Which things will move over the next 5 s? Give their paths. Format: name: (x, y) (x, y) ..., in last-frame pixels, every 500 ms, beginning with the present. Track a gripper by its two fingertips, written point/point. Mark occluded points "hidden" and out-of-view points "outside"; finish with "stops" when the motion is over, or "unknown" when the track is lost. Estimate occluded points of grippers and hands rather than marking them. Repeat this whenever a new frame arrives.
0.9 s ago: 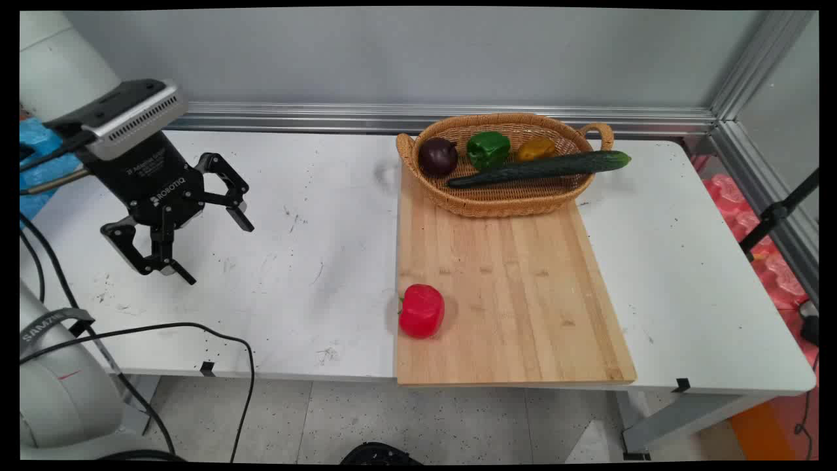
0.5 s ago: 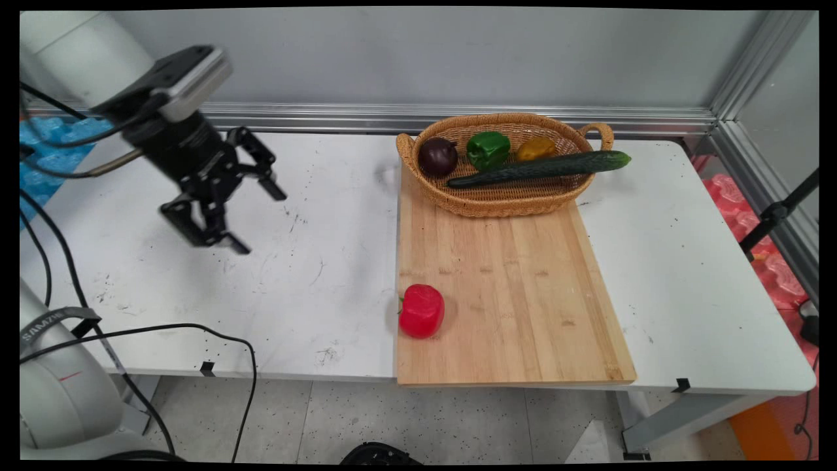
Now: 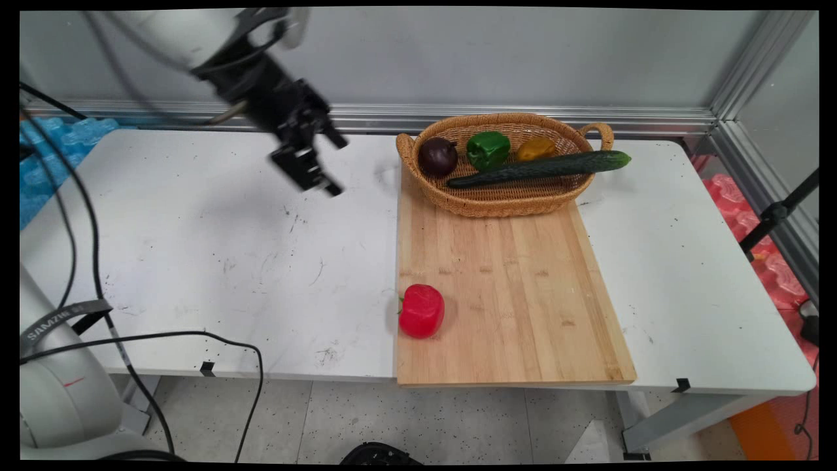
long green cucumber: (543, 166) (543, 166) (543, 166) (543, 166) (543, 166) (546, 154) (549, 142) (566, 118) (557, 141) (541, 182) (525, 226)
black two-finger gripper: (339, 192)/(344, 145) (417, 146)/(414, 112) (468, 156)/(463, 128) (516, 170)/(511, 148) (531, 183)/(524, 158) (533, 169)/(528, 147) (535, 155)/(531, 135) (553, 132)/(546, 115) (538, 155)/(533, 136) (521, 195)/(518, 175) (507, 237)/(505, 217)

